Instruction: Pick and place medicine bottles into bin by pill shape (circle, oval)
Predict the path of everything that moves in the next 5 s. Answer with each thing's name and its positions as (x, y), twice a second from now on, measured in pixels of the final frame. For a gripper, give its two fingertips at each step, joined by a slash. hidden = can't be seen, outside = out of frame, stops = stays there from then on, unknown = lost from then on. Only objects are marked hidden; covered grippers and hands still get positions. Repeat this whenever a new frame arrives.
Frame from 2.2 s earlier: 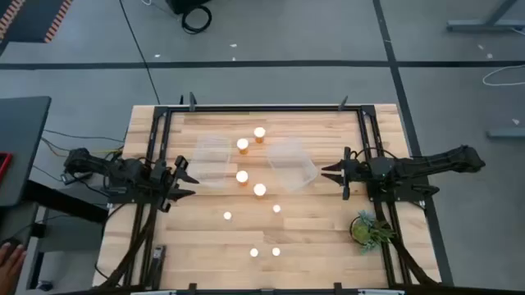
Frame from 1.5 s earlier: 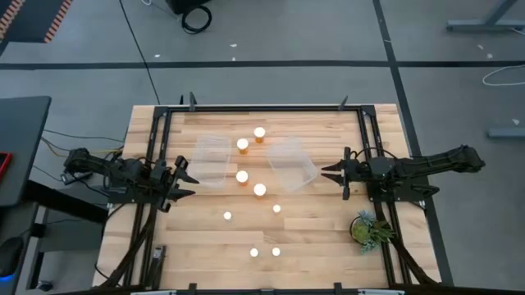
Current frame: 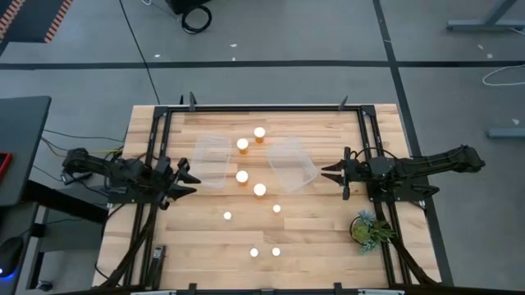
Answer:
robot's left gripper: (202, 182)/(198, 190) (213, 187)/(212, 194) (222, 183)/(222, 189) (229, 171)/(231, 178) (234, 170)/(237, 181) (238, 168)/(242, 181) (240, 168)/(245, 185) (240, 164)/(246, 182) (242, 166)/(245, 184) (241, 170)/(244, 188) (242, 172)/(244, 189)

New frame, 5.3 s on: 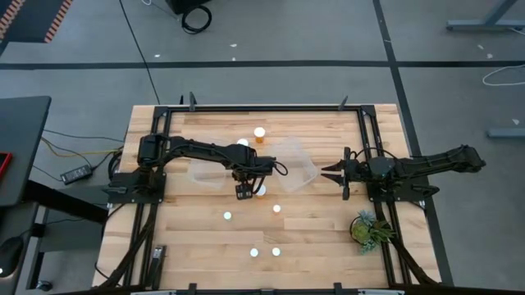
robot's left gripper: (242, 173)/(244, 186) (241, 174)/(243, 185) (246, 169)/(248, 181) (244, 162)/(247, 173) (234, 157)/(238, 169) (218, 150)/(222, 161) (214, 144)/(219, 154) (208, 145)/(214, 154) (204, 143)/(210, 152) stops

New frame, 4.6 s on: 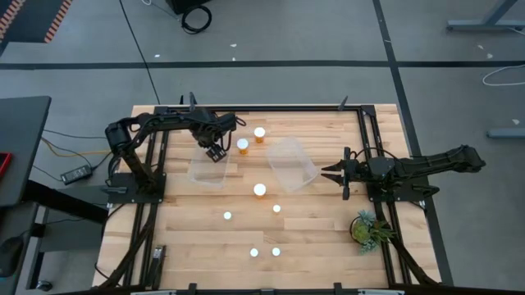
robot's left gripper: (203, 142)/(211, 152) (203, 140)/(211, 150) (208, 134)/(216, 144) (226, 131)/(234, 140) (237, 129)/(245, 137) (244, 126)/(253, 135) (245, 133)/(254, 145) (240, 138)/(249, 152) (240, 138)/(247, 150) (241, 140)/(246, 148) (245, 136)/(250, 144)

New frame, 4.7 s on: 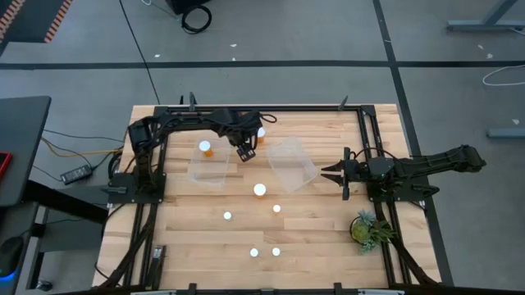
robot's left gripper: (241, 141)/(246, 150) (248, 133)/(254, 142) (232, 156)/(236, 167) (224, 157)/(228, 169) (213, 159)/(216, 171) (203, 164)/(209, 174) (200, 168)/(207, 177) (198, 167)/(206, 175) (197, 168)/(207, 178) (207, 158)/(217, 170) (222, 154)/(232, 166)

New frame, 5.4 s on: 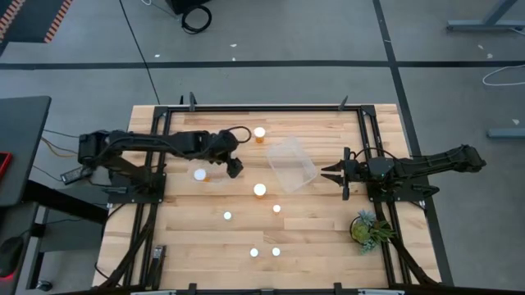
orange medicine bottle with white cap: (259, 134) (259, 134) (259, 134) hidden hidden hidden hidden (244, 151) (236, 150) (227, 150) (217, 151)
robot's left gripper: (232, 151)/(241, 162) (243, 137)/(251, 149) (245, 130)/(254, 141) (254, 126)/(263, 139) (256, 127)/(264, 137) (255, 129)/(261, 137) (256, 128)/(261, 137) (244, 148)/(247, 159) (240, 145)/(244, 155) (225, 144)/(229, 155) (218, 146)/(223, 156)

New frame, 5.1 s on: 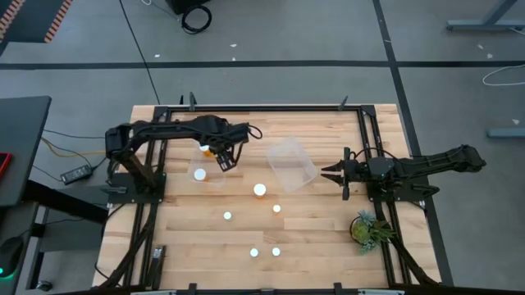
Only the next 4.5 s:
robot's left gripper: (219, 145)/(224, 155) (218, 147)/(223, 156) (221, 146)/(227, 155) (224, 143)/(230, 151) (224, 143)/(230, 150) stops

